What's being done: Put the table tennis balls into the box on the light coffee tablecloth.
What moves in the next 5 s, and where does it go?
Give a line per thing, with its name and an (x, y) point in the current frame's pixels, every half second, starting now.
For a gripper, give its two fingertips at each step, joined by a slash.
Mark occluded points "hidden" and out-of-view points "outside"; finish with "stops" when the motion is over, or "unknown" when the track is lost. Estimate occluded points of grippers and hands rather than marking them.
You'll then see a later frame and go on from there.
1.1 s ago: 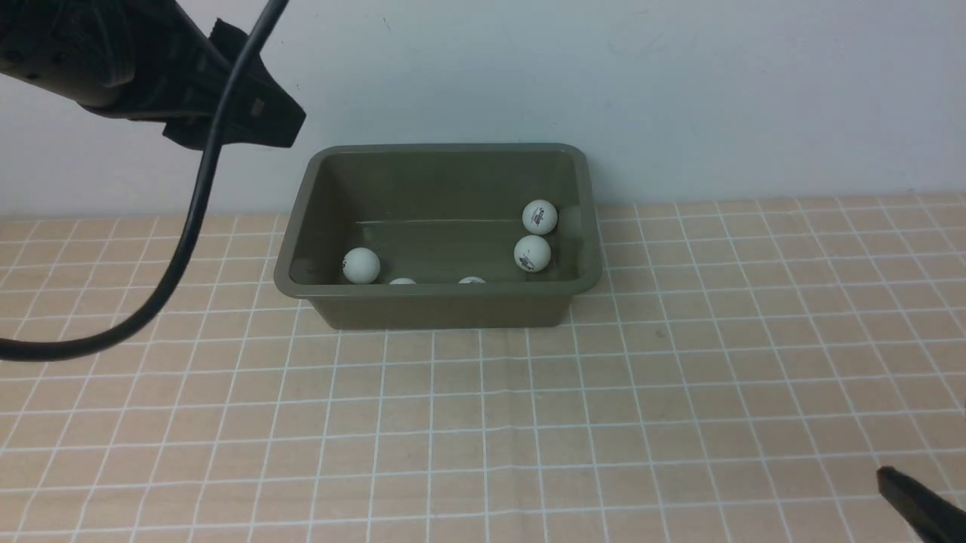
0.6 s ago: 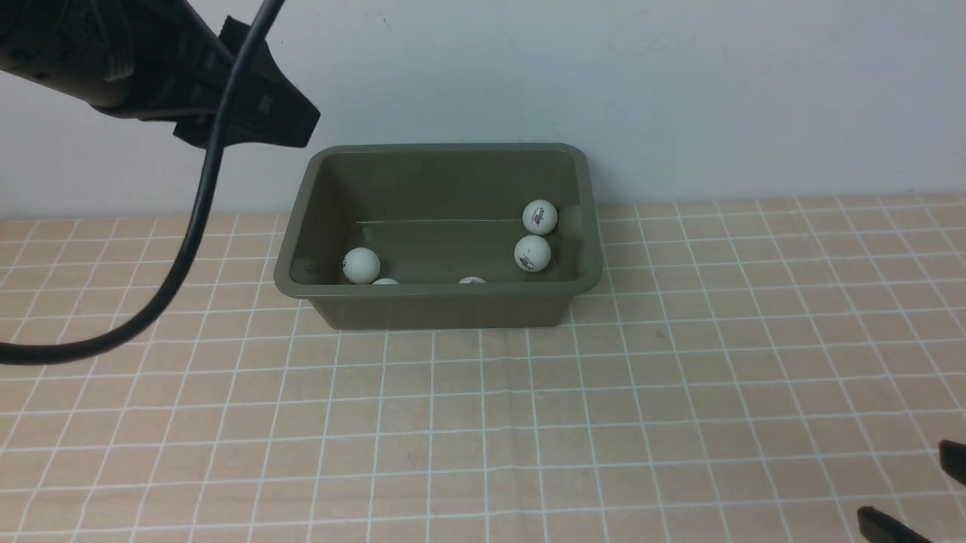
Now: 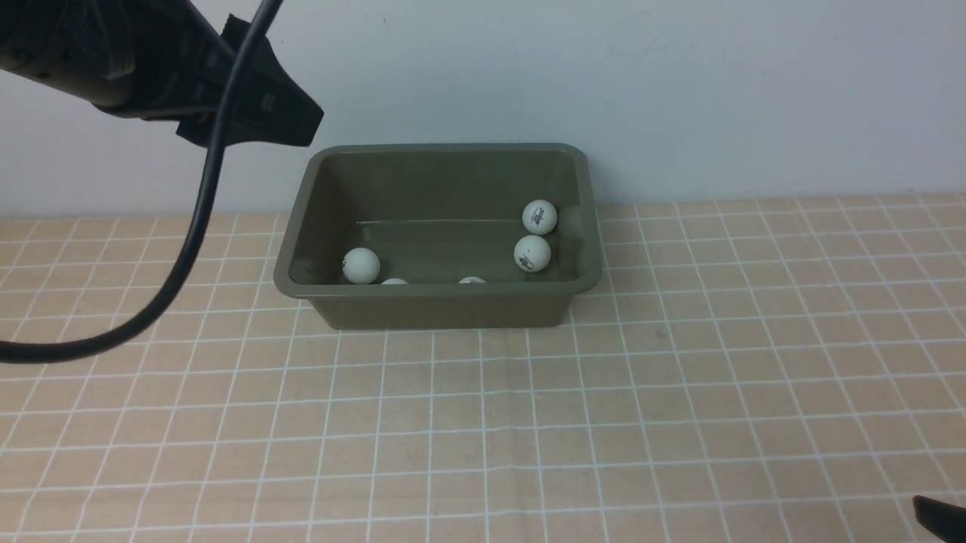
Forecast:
robot's left gripper: (263, 101)/(304, 120) (271, 109)/(312, 127) (273, 109)/(314, 127) (291, 103)/(332, 119) (287, 109)/(327, 127) (54, 232)/(109, 255) outside/(45, 466) outside outside/(17, 498) outside outside
robot's right gripper: outside/(923, 521) outside/(927, 530) outside stops

